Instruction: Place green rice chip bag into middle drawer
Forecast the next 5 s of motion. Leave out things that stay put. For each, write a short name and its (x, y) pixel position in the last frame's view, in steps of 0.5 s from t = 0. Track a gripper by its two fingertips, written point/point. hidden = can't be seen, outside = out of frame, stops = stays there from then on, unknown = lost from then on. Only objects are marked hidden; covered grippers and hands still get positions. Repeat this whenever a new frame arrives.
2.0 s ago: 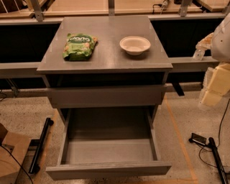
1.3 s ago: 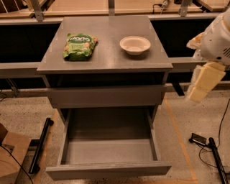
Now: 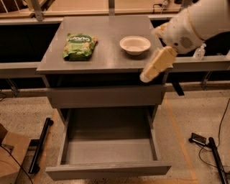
green rice chip bag: (79, 47) (79, 47) (79, 47) (79, 47) (79, 47) (79, 47) (78, 46) (76, 44) (77, 43) (78, 33) (79, 23)
robot gripper: (144, 79)/(153, 32) (122, 63)/(136, 21) (107, 58)/(125, 20) (95, 58)/(116, 24) (83, 57)/(104, 32) (72, 56)/(93, 39) (65, 57)/(87, 41) (68, 54)/(85, 43) (72, 51)/(79, 45) (74, 42)/(82, 35) (77, 34)/(84, 26)

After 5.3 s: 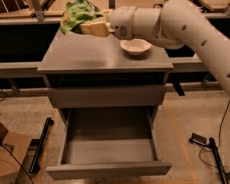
green rice chip bag: (79, 17) (85, 18) (79, 20) (78, 47) (86, 77) (83, 90) (87, 107) (91, 121) (94, 129) (96, 127) (99, 125)
robot gripper: (79, 28)/(86, 19) (86, 29)/(92, 19) (80, 31)/(87, 22) (82, 60)/(88, 50) (89, 92)/(95, 82) (86, 104)/(92, 94) (89, 117)/(94, 108) (93, 130)/(98, 122) (96, 137)/(100, 129) (98, 134)/(102, 128) (100, 132)/(103, 126)

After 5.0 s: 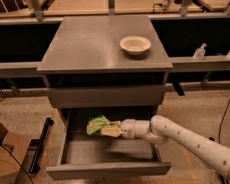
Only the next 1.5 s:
green rice chip bag: (99, 125) (99, 131) (97, 136) (97, 140)
robot gripper: (100, 132)/(103, 126) (100, 136)/(103, 132) (98, 141)/(101, 137) (96, 151)/(105, 138)

